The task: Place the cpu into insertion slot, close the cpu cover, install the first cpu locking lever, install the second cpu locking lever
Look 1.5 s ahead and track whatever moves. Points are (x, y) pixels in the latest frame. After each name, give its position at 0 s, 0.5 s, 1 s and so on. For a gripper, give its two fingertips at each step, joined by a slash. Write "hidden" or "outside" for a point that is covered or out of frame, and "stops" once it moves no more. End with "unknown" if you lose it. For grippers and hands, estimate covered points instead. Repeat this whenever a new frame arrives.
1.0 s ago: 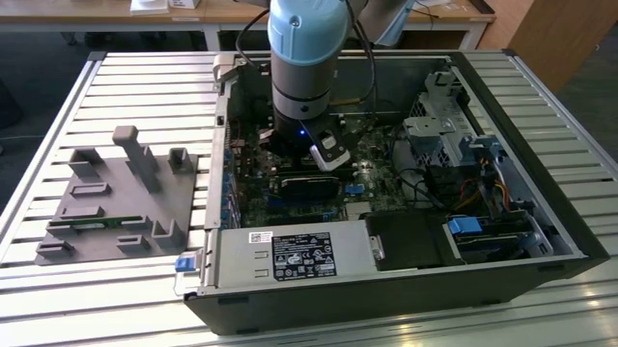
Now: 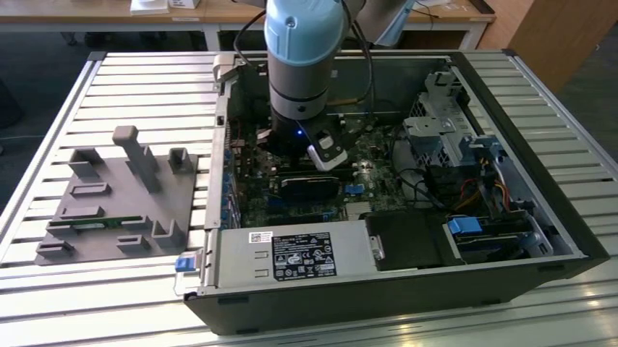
gripper: (294, 160)/(293, 160) (294, 157)/(294, 157) (294, 151)/(294, 151) (294, 147)/(294, 147)

